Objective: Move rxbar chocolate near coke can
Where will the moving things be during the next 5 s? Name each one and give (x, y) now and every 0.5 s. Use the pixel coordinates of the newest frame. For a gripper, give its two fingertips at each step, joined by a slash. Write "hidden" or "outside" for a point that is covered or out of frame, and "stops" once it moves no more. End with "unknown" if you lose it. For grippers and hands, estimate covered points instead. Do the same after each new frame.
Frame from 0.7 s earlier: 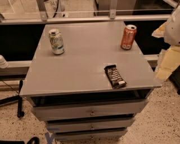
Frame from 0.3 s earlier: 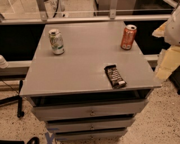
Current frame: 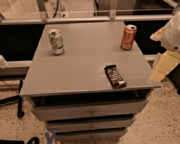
black RXBAR chocolate bar: (115, 77) (115, 77) (115, 77) (115, 77) (115, 77) (113, 76) (114, 76) (119, 73) (124, 62) (126, 56) (126, 53)
robot gripper with yellow fingers: (150, 82)/(151, 38) (134, 90)/(141, 51) (121, 95)/(133, 61) (112, 96)/(126, 68) (111, 92)/(121, 71) (112, 87)/(118, 74) (114, 83)/(117, 76) (120, 74)/(121, 70) (126, 59)/(127, 57) (130, 53)/(130, 50) (130, 50)/(131, 48)

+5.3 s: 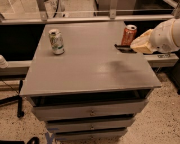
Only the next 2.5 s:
black RXBAR chocolate bar: (126, 49) (123, 52) (123, 53) (125, 52) (127, 52) (127, 52)
robot gripper with yellow fingers: (131, 47)/(132, 44) (128, 50)/(129, 46) (128, 52)/(128, 48) (130, 53)/(130, 50) (131, 54)/(131, 50) (132, 54)/(131, 51)

